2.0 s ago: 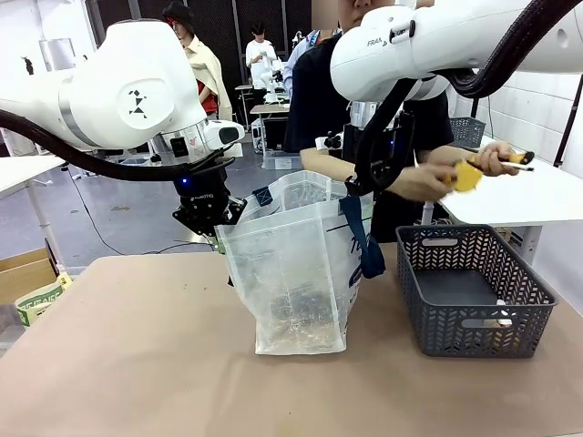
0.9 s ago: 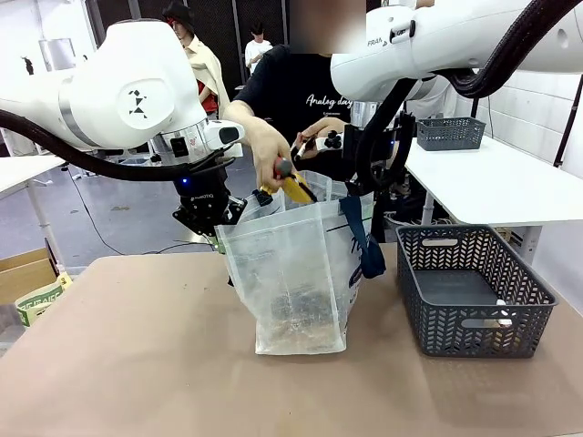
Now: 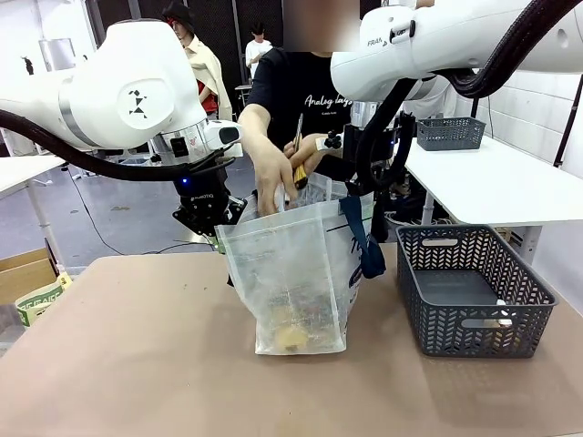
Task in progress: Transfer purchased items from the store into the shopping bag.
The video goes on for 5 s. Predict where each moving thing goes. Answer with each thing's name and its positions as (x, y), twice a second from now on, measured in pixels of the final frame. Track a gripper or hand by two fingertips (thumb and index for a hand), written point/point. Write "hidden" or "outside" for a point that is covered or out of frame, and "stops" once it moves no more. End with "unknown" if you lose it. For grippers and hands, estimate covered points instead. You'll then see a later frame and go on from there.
yellow and black utility knife: (300, 170) (300, 248) (308, 321) stops
black pen with pink tip: hidden hidden hidden hidden hidden hidden (499, 287) (517, 300) (516, 294) (408, 168) (355, 175)
white marker with blue cap: (503, 315) (503, 315) (503, 315) (503, 315) (503, 315) (499, 316) (493, 319) hidden hidden (445, 214) (384, 204)
hand on the left: (294, 198)/(274, 218) (283, 109)/(278, 136) (315, 96)/(315, 106) (374, 178)/(373, 192) (432, 260)/(431, 278) (473, 302)/(470, 319) (490, 293)/(493, 305) (503, 302)/(511, 315) (507, 290)/(509, 307) (406, 175)/(402, 188) (359, 179)/(349, 190)
hand on the right: (291, 164)/(287, 151) (284, 195)/(292, 211) (291, 157)/(299, 167) (367, 212)/(378, 220) (442, 266)/(457, 273) (487, 299)/(504, 308) (481, 294)/(497, 302) (475, 283)/(494, 290) (470, 280)/(488, 289) (440, 205)/(457, 220) (382, 183)/(391, 203)

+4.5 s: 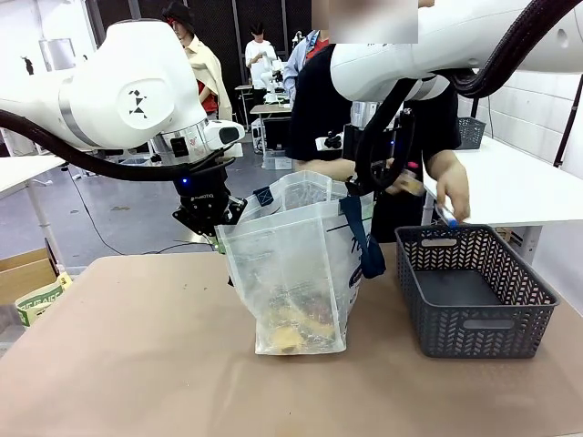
dark gray plastic basket: (474, 293) (474, 293) (474, 293) (474, 293) (474, 293) (474, 293) (474, 293) (474, 293) (482, 255) (493, 207) (503, 169)
black pen with pink tip: (408, 168) (355, 175) (301, 181) hidden hidden hidden hidden hidden hidden hidden hidden
white marker with blue cap: (445, 214) (384, 204) (323, 195) hidden hidden hidden hidden hidden hidden hidden hidden
hand on the left: (406, 175)/(402, 188) (359, 179)/(349, 190) (311, 183)/(295, 192) outside outside outside outside outside outside outside outside
hand on the right: (440, 205)/(457, 220) (382, 183)/(391, 203) (325, 162)/(324, 185) (327, 174)/(325, 197) (370, 210)/(372, 228) (404, 238)/(410, 253) (404, 227)/(412, 239) (431, 221)/(430, 241) (442, 200)/(440, 222) (448, 174)/(447, 197) (454, 154)/(454, 176)

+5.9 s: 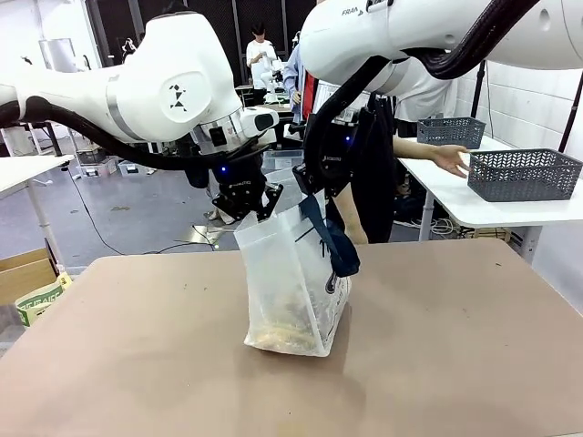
translucent shopping bag with navy handles: (295, 268) (297, 268) (294, 277) (294, 279) (294, 279) (294, 280) stops
dark gray plastic basket: (451, 134) (451, 134) (451, 134) (451, 134) (450, 135) (450, 144) (472, 154) (489, 156) stops
hand on the right: (469, 150)/(470, 170) outside outside (412, 134)/(416, 138) (427, 127)/(430, 135) (435, 133)/(436, 142) (455, 142)/(456, 150) (472, 144)/(473, 152) outside outside outside
robot's left gripper: (264, 236)/(264, 236) (264, 237)/(263, 237) (267, 236)/(267, 236) (271, 233)/(270, 233) (271, 231)/(270, 231) (270, 234)/(270, 234) (274, 234)/(269, 234) (292, 229)/(267, 230) (308, 218)/(268, 223) (310, 213)/(271, 220) (309, 212)/(271, 221)
robot's right gripper: (313, 218)/(313, 218) (314, 220)/(313, 220) (303, 229)/(302, 229) (304, 228)/(303, 227) (302, 225)/(301, 225) (301, 227)/(300, 227) (298, 228)/(297, 228) (294, 227)/(293, 227) (293, 229)/(293, 229) (290, 229)/(289, 229) (286, 228)/(286, 228)

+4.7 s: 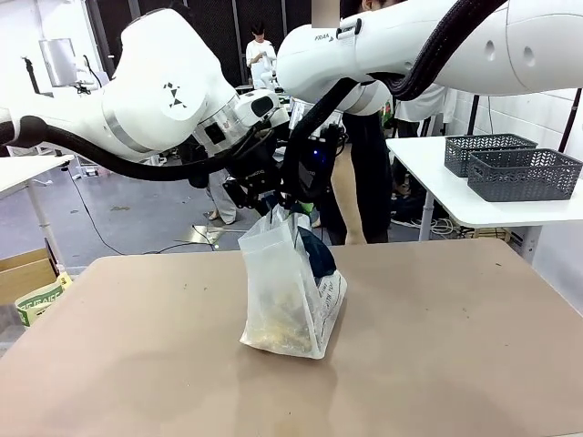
hand on the left: (366, 246)/(359, 262) (376, 243)/(369, 260) (380, 243)/(373, 260) (376, 244)/(369, 260) (379, 244)/(373, 260) (383, 243)/(376, 260) (384, 243)/(378, 260) (387, 243)/(381, 260) (393, 243)/(386, 260) (393, 243)/(386, 260) outside
robot's left gripper: (310, 211)/(271, 219) (308, 216)/(269, 224) (304, 228)/(265, 235) (295, 234)/(270, 237) (288, 236)/(281, 237) stops
robot's right gripper: (288, 229)/(287, 229) (285, 227)/(285, 227) (284, 224)/(283, 224) (284, 224)/(283, 224) (283, 224)/(283, 224) (283, 223)/(282, 223) (286, 221)/(281, 220) (306, 208)/(282, 199) (339, 196)/(307, 178) (393, 203)/(371, 199) (399, 186)/(389, 200)

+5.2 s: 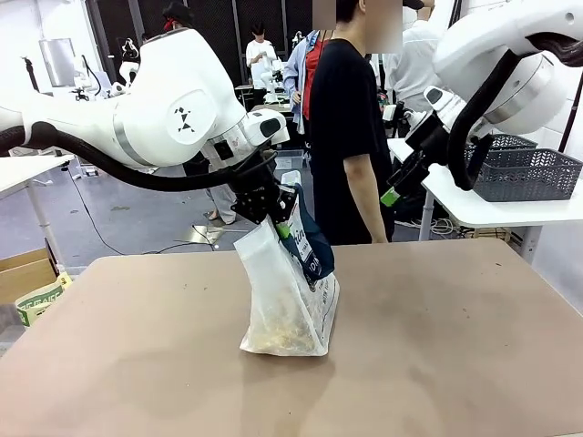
translucent shopping bag with navy handles: (289, 276) (285, 274) (282, 273) (274, 265) (240, 240) (185, 219) (143, 218) (147, 223) (142, 233) (130, 243) (103, 249)
wide yellow scraper tool: (272, 340) (270, 338) (267, 336) (260, 328) (224, 306) (167, 289) (125, 292) (133, 298) (126, 302) (118, 300) (91, 306)
yellow and black utility knife: (290, 336) (287, 334) (284, 332) (278, 323) (245, 300) (191, 284) (149, 286) (158, 291) (150, 295) (138, 293) (111, 300)
robot's left gripper: (287, 236)/(285, 236) (287, 236)/(285, 236) (282, 241)/(281, 241) (268, 222)/(266, 222) (237, 181)/(236, 181) (169, 156)/(167, 156) (140, 162)/(138, 162) (142, 163)/(141, 163) (136, 186)/(134, 185) (117, 195)/(115, 195) (91, 205)/(90, 205)

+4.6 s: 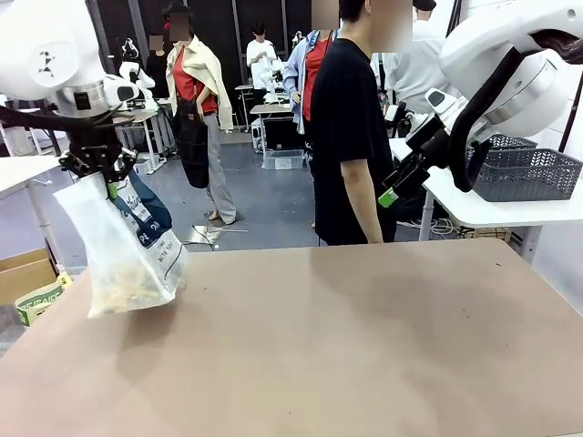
translucent shopping bag with navy handles: (126, 244) (97, 250) (82, 264) (80, 272) stops
wide yellow scraper tool: (115, 300) (86, 308) (72, 324) (70, 334) stops
yellow and black utility knife: (135, 292) (106, 302) (89, 318) (87, 328) stops
robot's left gripper: (111, 197)/(110, 197) (86, 208)/(84, 208) (69, 227)/(68, 227) (66, 239)/(64, 239) (67, 239)/(65, 239) (74, 239)/(55, 237) (78, 223)/(37, 220) (64, 202)/(13, 199) (59, 196)/(7, 193) (60, 196)/(8, 194) (66, 191)/(16, 188)

